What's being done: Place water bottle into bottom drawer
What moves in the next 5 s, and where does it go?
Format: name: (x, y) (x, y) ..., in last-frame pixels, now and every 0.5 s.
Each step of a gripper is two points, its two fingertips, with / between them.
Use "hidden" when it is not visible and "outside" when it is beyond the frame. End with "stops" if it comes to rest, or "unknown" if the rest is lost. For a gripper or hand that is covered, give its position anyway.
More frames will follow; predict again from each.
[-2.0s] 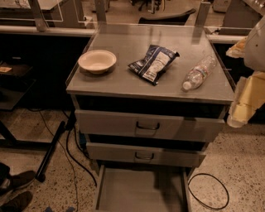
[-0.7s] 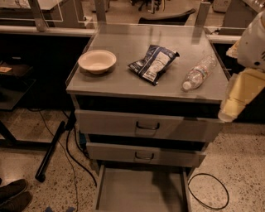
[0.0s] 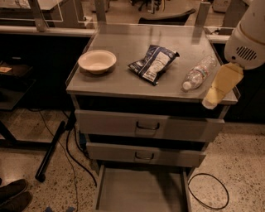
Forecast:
robot gripper with yellow fingers: (208, 106)/(234, 52) (199, 91)/(242, 52) (202, 75)/(252, 53) (197, 72)/(249, 54) (188, 63)/(242, 56) (184, 60)/(239, 58) (181, 58)/(234, 57) (183, 60)/(233, 61) (183, 63)/(231, 66) (184, 66)/(230, 69) (186, 69)/(227, 72)

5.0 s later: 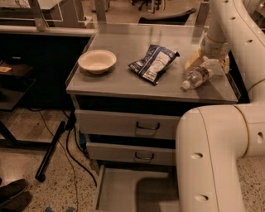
clear plastic water bottle: (202, 74) (204, 75) (205, 75) (206, 76) (207, 76) (217, 71) (230, 70) (230, 72) (232, 76) (234, 82) (235, 91)
robot gripper with yellow fingers: (186, 69)/(227, 72) (191, 71)/(223, 73) (194, 71)/(221, 73) (196, 72)/(220, 73) (197, 72)/(220, 73) (208, 65)/(233, 68) (219, 65)/(246, 67) (219, 66)/(244, 67) (220, 69)/(245, 71) (220, 74)/(245, 76) (220, 82)/(245, 84)

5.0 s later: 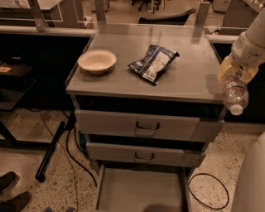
clear plastic water bottle: (235, 91) (238, 105) (238, 128) (234, 134) (229, 145) (214, 162) (210, 168) (200, 169) (193, 173) (189, 177) (184, 181)
robot gripper with yellow fingers: (220, 82)/(245, 84) (221, 93)/(247, 94) (220, 114)/(246, 115) (216, 121)/(241, 121) (210, 131)/(236, 132) (200, 148)/(224, 150) (197, 154)/(220, 157) (190, 156)/(211, 161) (185, 161)/(205, 168) (182, 166)/(200, 176) (179, 172)/(196, 184)

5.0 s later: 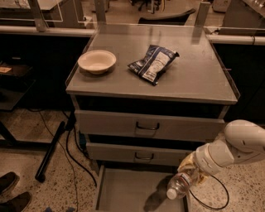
clear plastic water bottle: (184, 181) (181, 184) (177, 187) (170, 194) (167, 195) (164, 195) (156, 197) (155, 196) (152, 195) (148, 191) (149, 188)
robot gripper with yellow fingers: (179, 172)/(196, 184) (177, 175)/(194, 188) (175, 178)/(191, 193) (174, 185)/(187, 203) (173, 187)/(184, 206) (170, 187)/(181, 207) (164, 191)/(174, 210) (163, 191)/(172, 210) (160, 190)/(166, 210) (159, 190)/(163, 209) (159, 188)/(163, 206)

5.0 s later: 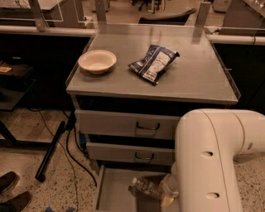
clear plastic water bottle: (149, 188) (150, 190) (151, 191) (149, 190) (148, 190) (146, 190) (145, 193) (143, 194) (140, 192) stops
robot gripper with yellow fingers: (159, 188)/(163, 206) (160, 189)/(162, 207) (160, 190)/(162, 209) (159, 190)/(160, 209) (157, 191)/(158, 208) (156, 192)/(157, 209) (154, 195)/(155, 210) (153, 196)/(154, 210) (151, 194)/(152, 210) stops

